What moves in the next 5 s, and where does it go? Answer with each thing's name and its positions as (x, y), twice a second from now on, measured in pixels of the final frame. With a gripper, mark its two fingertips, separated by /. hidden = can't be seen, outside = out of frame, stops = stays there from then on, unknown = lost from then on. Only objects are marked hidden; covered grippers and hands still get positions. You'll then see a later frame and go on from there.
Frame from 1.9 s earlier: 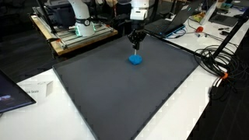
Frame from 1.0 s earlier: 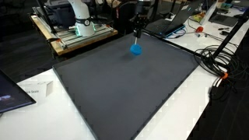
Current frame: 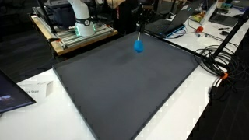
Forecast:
blue play dough lump: (139, 46) (141, 48) (144, 51) (142, 52) (136, 54) (134, 57) (141, 60) (140, 62) (137, 64) stops
thin pale stick: (139, 36) (141, 39) (144, 41) (141, 43) (137, 46) (135, 49) (142, 50) (142, 54) (141, 57) (142, 52) (140, 49)
gripper: (139, 31)/(141, 31) (143, 34)/(145, 34) (143, 36)/(145, 36) (141, 38)/(143, 38) (136, 41)/(138, 41) (135, 44)/(137, 44) (142, 44)/(144, 44) (142, 50)/(144, 50) (141, 53)/(143, 52) (143, 47)/(145, 47) (140, 43)/(142, 43)

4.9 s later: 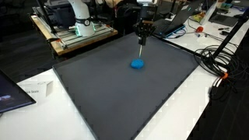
thin pale stick: (141, 49) (137, 47) (137, 46) (139, 46) (139, 48) (137, 50) (137, 49) (137, 48) (137, 49) (138, 50) (139, 51)
gripper: (141, 44)/(143, 44) (138, 42)/(139, 42) (138, 40)/(139, 40) (140, 40)/(141, 40) (138, 43)/(140, 43) (138, 45)/(139, 45) (138, 43)/(139, 44) (139, 42)/(141, 43) (139, 43)/(141, 44) (141, 46)/(142, 47) (143, 47)/(144, 48)

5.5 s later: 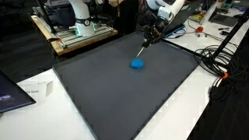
gripper: (144, 46)/(146, 47) (143, 45)/(145, 46) (142, 45)/(143, 45) (141, 44)/(142, 44) (140, 42)/(142, 42) (139, 42)/(140, 41) (140, 45)/(141, 45) (141, 46)/(142, 46) (142, 47)/(144, 46) stops

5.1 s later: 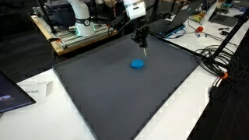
thin pale stick: (145, 51) (142, 50) (140, 49) (140, 50) (139, 52) (140, 52) (143, 52) (146, 53) (146, 55) stops
gripper: (143, 47)/(144, 46) (139, 47)/(140, 46) (138, 47)/(139, 45) (137, 49)/(138, 48) (136, 52)/(137, 50) (138, 53)/(139, 51) (141, 53)/(142, 51) (144, 53)/(145, 51) stops

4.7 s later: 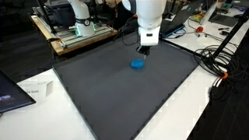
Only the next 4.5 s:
thin pale stick: (145, 56) (145, 55) (146, 54) (146, 56) (147, 58) (147, 60) (147, 59) (144, 51) (139, 40) (136, 32)
gripper: (144, 54)/(145, 53) (145, 52)/(147, 51) (146, 52)/(148, 51) (148, 54)/(149, 53) (150, 55)/(152, 55) (150, 58)/(152, 57) (148, 55)/(150, 55) (144, 48)/(146, 47) (139, 35)/(141, 35) (134, 26)/(135, 26)

